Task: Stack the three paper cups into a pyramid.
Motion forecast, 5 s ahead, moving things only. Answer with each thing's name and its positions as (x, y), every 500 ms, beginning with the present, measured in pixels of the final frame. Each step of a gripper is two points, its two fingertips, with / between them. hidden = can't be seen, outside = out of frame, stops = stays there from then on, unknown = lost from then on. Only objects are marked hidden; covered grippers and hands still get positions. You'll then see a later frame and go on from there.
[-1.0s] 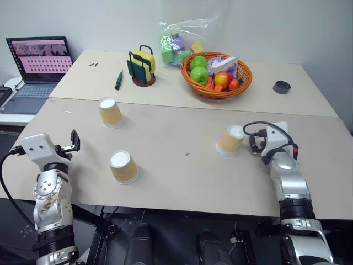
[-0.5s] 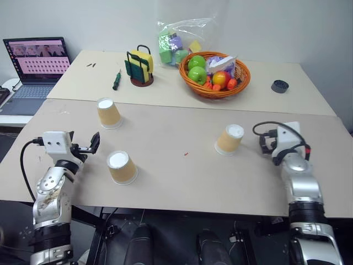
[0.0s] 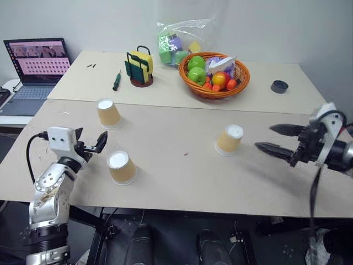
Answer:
brown paper cup: (122, 168) (122, 168) (131, 166) (134, 163) (146, 153) (172, 144) (175, 146) stops
brown paper cup: (110, 113) (110, 113) (110, 113) (112, 113) (115, 113) (113, 113) (111, 113) (113, 113) (113, 113) (118, 111) (125, 109)
left gripper: (107, 131)/(83, 128) (93, 150)/(68, 141) (130, 175)/(115, 155) (138, 167)/(123, 151) (154, 154)/(139, 140) (180, 145)/(168, 131) (183, 153)/(170, 131) (111, 130)/(87, 125) (120, 119)/(96, 114) (126, 110)/(103, 104) (134, 106)/(112, 101)
right gripper: (254, 144)/(269, 128) (184, 171)/(191, 147) (185, 166)/(192, 144) (188, 163)/(197, 142) (191, 161)/(202, 141) (193, 161)/(205, 141) (192, 160)/(204, 139) (186, 156)/(197, 137) (186, 157)/(197, 137) (188, 158)/(199, 139) (190, 159)/(201, 139)

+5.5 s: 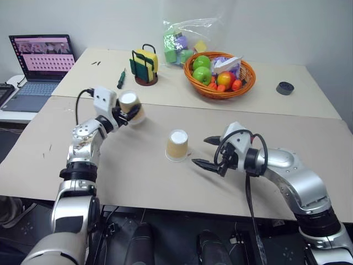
brown paper cup: (132, 108) (149, 131) (159, 146) (161, 146) (154, 147) stops
brown paper cup: hidden hidden (231, 140) (233, 141) (227, 140) (230, 141) (209, 135) (183, 127) (162, 131) (168, 125) (170, 125)
left gripper: (141, 103)/(121, 98) (160, 133)/(143, 119) (170, 151)/(155, 132) (156, 131)/(145, 110) (158, 150)/(149, 126) (149, 161)/(140, 137) (151, 161)/(142, 138) (154, 161)/(144, 137) (154, 163)/(146, 140) (149, 167)/(140, 143) (149, 166)/(140, 142)
right gripper: (191, 160)/(203, 140) (201, 154)/(214, 135) (207, 151)/(221, 132) (217, 156)/(231, 135) (239, 150)/(253, 135) (224, 142)/(237, 125) (202, 137)/(212, 118) (176, 132)/(180, 108) (154, 138)/(154, 111) (161, 131)/(161, 107) (162, 125)/(161, 100)

